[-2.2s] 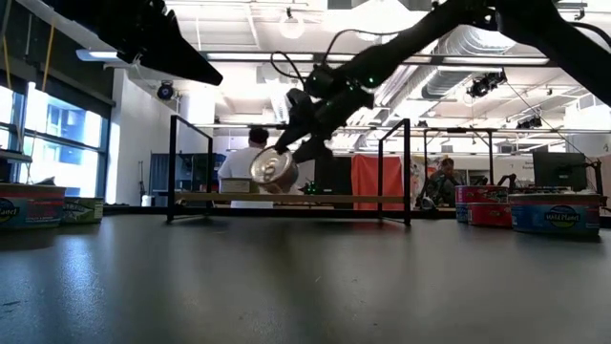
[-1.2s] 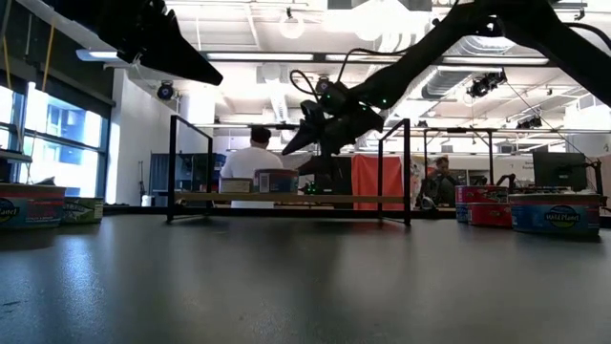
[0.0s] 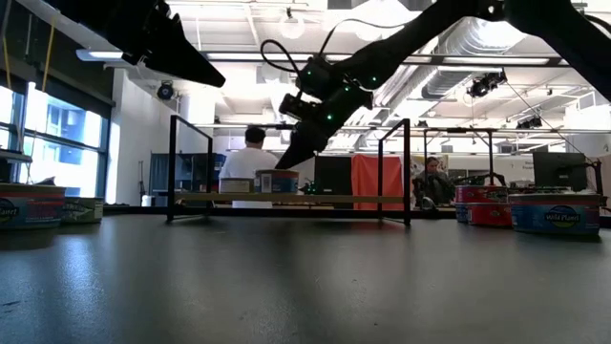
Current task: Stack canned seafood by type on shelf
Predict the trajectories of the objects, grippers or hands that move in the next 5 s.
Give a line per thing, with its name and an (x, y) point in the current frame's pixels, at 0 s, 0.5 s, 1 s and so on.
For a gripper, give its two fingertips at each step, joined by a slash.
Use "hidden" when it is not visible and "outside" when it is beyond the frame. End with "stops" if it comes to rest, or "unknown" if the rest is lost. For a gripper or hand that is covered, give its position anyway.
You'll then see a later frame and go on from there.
blue and orange tuna can: (277, 182) (281, 182) (285, 182) (286, 183) (290, 183) (295, 183) (279, 181) (281, 181) (288, 181) (296, 182) (290, 183)
right gripper: (275, 168)/(280, 170) (293, 171)/(298, 172) (311, 175)/(316, 175) (302, 176)/(308, 177) (295, 176)/(301, 177) (301, 174)/(307, 175) (288, 160)/(296, 163) (290, 167)/(298, 170) (298, 173)/(306, 175) (306, 178)/(314, 180) (295, 177)/(303, 179)

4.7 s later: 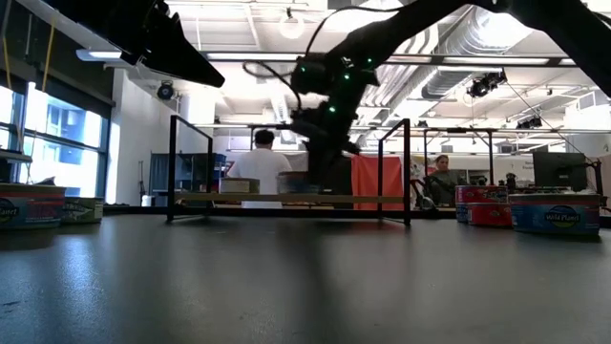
blue and orange tuna can: (299, 183) (284, 183) (283, 183) (287, 183) (291, 183) (296, 184) stops
left gripper: (221, 86)/(224, 79) (220, 86)/(224, 79) (220, 86)/(223, 79) (219, 85)/(223, 79) (219, 86)/(223, 79) (220, 86)/(223, 79) (219, 88)/(223, 82) (221, 93)/(225, 86) (243, 82)/(247, 76) (261, 58)/(265, 49) (262, 61)/(266, 51)
right gripper: (309, 181)/(317, 182) (286, 175)/(293, 177) (280, 174)/(287, 175) (289, 165)/(297, 168) (295, 168)/(302, 170) (297, 164)/(305, 166) (345, 110)/(352, 111) (426, 65)/(431, 64) (489, 141)/(495, 143) (472, 182)/(480, 178) (470, 196)/(480, 191)

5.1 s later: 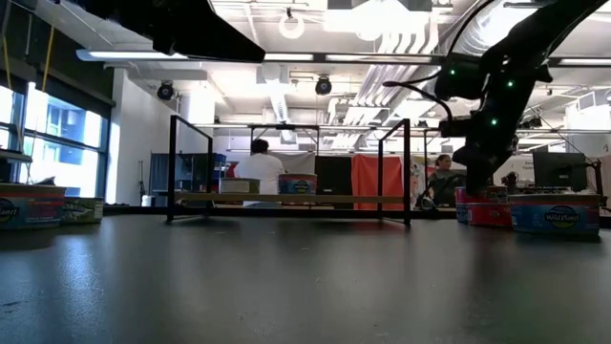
red tuna can: (481, 195) (484, 189) (474, 198) (462, 210) (459, 219) (425, 221) (357, 220) (345, 220) (338, 220) (344, 218) (336, 211)
left gripper: (262, 62)/(265, 53) (262, 62)/(265, 53) (261, 63)/(265, 54) (260, 64)/(264, 55) (262, 81)/(266, 72) (274, 121)/(278, 114) (293, 173)/(297, 166) (298, 205)/(305, 196) (292, 191)/(304, 177) (314, 213)/(323, 198) (323, 198)/(328, 187)
right gripper: (470, 198)/(480, 192) (472, 184)/(480, 179) (450, 179)/(456, 177) (421, 176)/(426, 178) (459, 192)/(466, 195) (501, 222)/(511, 224) (416, 216)/(427, 219) (393, 201)/(404, 205) (405, 191)/(412, 196) (373, 147)/(380, 156) (363, 143)/(376, 166)

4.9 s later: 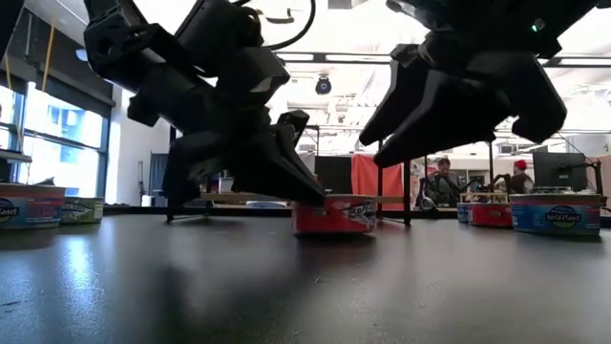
blue and orange tuna can: (298, 184) (298, 184) (298, 184) (298, 184) (298, 184) (298, 184) (298, 184) (298, 184) (306, 184) (311, 184) (312, 184)
red tuna can: (334, 215) (343, 196) (350, 172) (346, 142) (334, 159) (336, 176) (337, 185) (345, 187) (359, 187) (365, 187) (366, 187)
black-framed wooden shelf: (288, 182) (288, 182) (288, 182) (288, 182) (288, 182) (288, 182) (288, 182) (288, 182) (299, 182) (305, 182) (305, 182)
green seafood can: (240, 185) (240, 185) (240, 185) (240, 185) (240, 185) (240, 185) (240, 185) (240, 185) (247, 185) (253, 185) (254, 185)
left gripper: (322, 204)/(327, 193) (330, 173)/(335, 164) (321, 146)/(327, 139) (253, 144)/(258, 140) (219, 161)/(225, 157) (224, 156)/(229, 151) (226, 154)/(232, 148) (226, 154)/(232, 148) (226, 154)/(232, 148) (222, 151)/(227, 144) (203, 166)/(208, 160)
right gripper: (362, 142)/(377, 163) (369, 147)/(372, 178) (374, 142)/(365, 180) (363, 111)/(351, 146) (336, 132)/(336, 159) (333, 148)/(338, 159) (329, 168)/(337, 169) (338, 178)/(346, 179) (346, 173)/(353, 174) (325, 124)/(331, 126) (347, 123)/(353, 126)

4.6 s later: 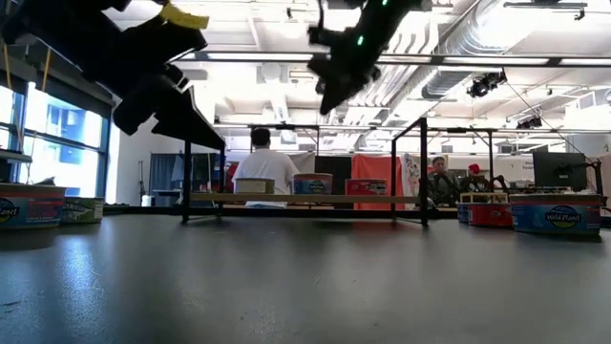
left gripper: (221, 150)/(225, 143) (198, 171)/(203, 165) (176, 191)/(181, 186) (169, 203)/(175, 198) (197, 177)/(202, 171) (231, 123)/(235, 116) (245, 96)/(248, 87) (261, 61)/(264, 52) (243, 59)/(247, 52) (153, 86)/(160, 75) (33, 111)/(46, 89)
right gripper: (320, 113)/(326, 115) (354, 126)/(360, 128) (389, 138)/(394, 142) (411, 134)/(416, 137) (417, 86)/(422, 91) (427, 41)/(431, 49) (432, 47)/(437, 56) (424, 86)/(431, 96) (393, 123)/(400, 132) (365, 133)/(373, 140) (349, 129)/(358, 137)

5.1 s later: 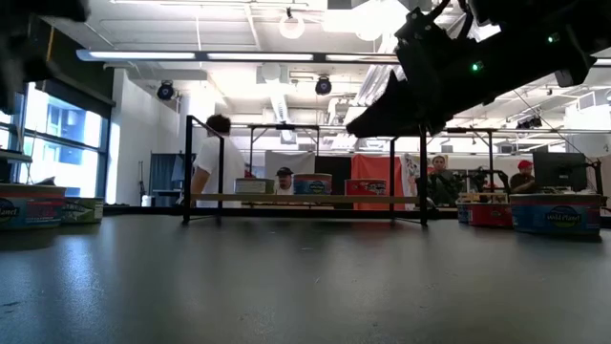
blue seafood can: (481, 213) (481, 213) (481, 213) (481, 213) (498, 206) (526, 195) (555, 184) (553, 184) (544, 188) (535, 191) (473, 134)
red tuna can: (497, 215) (497, 215) (497, 215) (497, 215) (492, 215) (483, 216) (473, 216) (470, 216) (468, 216) (466, 216) (461, 216)
blue Wild Planet can: (555, 214) (555, 214) (555, 214) (555, 214) (557, 214) (562, 215) (566, 216) stops
left gripper: (10, 116)/(23, 92) (126, 129)/(137, 113) (243, 142)/(251, 134) (231, 153)/(239, 144) (218, 149)/(226, 140) (205, 135)/(213, 127) (192, 122)/(199, 114) (189, 119)/(197, 112) (189, 119)/(197, 112) (189, 119)/(197, 112) (209, 92)/(216, 84)
right gripper: (346, 128)/(355, 137) (417, 147)/(429, 152) (489, 166)/(503, 168) (469, 199)/(481, 194) (474, 209)/(487, 201) (497, 203)/(511, 196) (519, 197)/(535, 190) (524, 194)/(538, 186) (524, 192)/(537, 182) (525, 190)/(536, 179) (470, 118)/(479, 145)

